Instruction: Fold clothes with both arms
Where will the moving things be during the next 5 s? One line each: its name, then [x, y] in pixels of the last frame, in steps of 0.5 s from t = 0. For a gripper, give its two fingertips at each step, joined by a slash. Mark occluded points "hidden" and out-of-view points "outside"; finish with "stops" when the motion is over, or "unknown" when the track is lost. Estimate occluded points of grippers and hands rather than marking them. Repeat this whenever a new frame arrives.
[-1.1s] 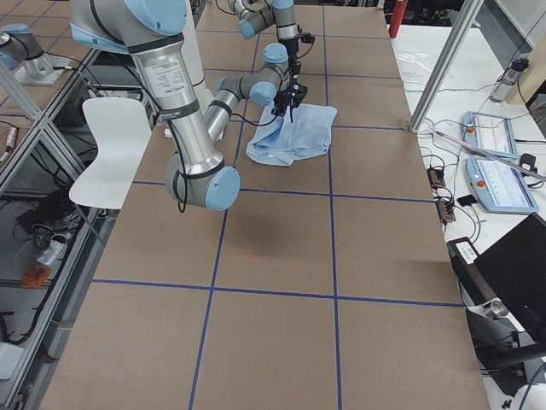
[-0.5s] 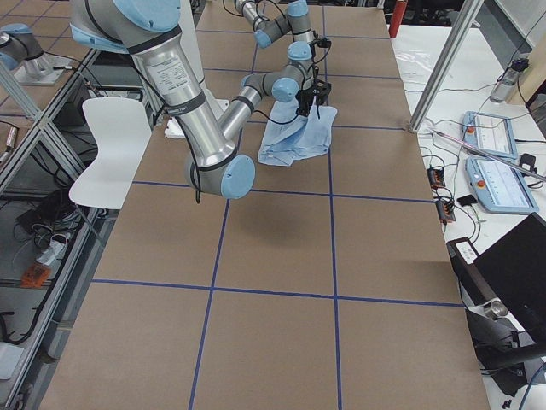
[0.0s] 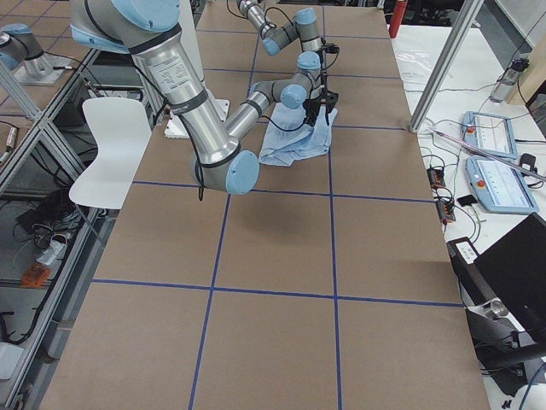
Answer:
robot's left gripper: [321, 94]/[322, 94] [326, 93]/[326, 93] [325, 93]/[330, 94] [324, 86]/[334, 89] [322, 63]/[328, 66] [328, 39]/[329, 46] [332, 11]/[328, 21] [325, 0]/[320, 8] outside/[316, 7] outside/[313, 2] outside/[311, 2]
robot's right gripper: [313, 127]/[313, 127] [320, 127]/[320, 127] [325, 125]/[321, 132] [329, 117]/[323, 132] [342, 129]/[341, 145] [350, 166]/[357, 182] [332, 212]/[342, 232] [319, 237]/[326, 260] [315, 246]/[318, 273] [313, 252]/[312, 281] [306, 258]/[303, 288]

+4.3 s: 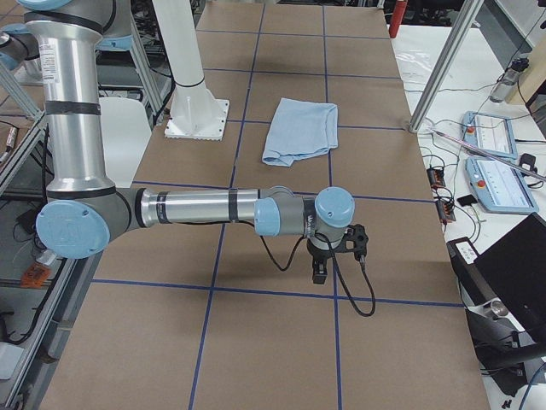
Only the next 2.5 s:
robot's right gripper: [315, 248]/[316, 277] [310, 254]/[308, 284] [300, 261]/[296, 291] [296, 262]/[292, 292] stops

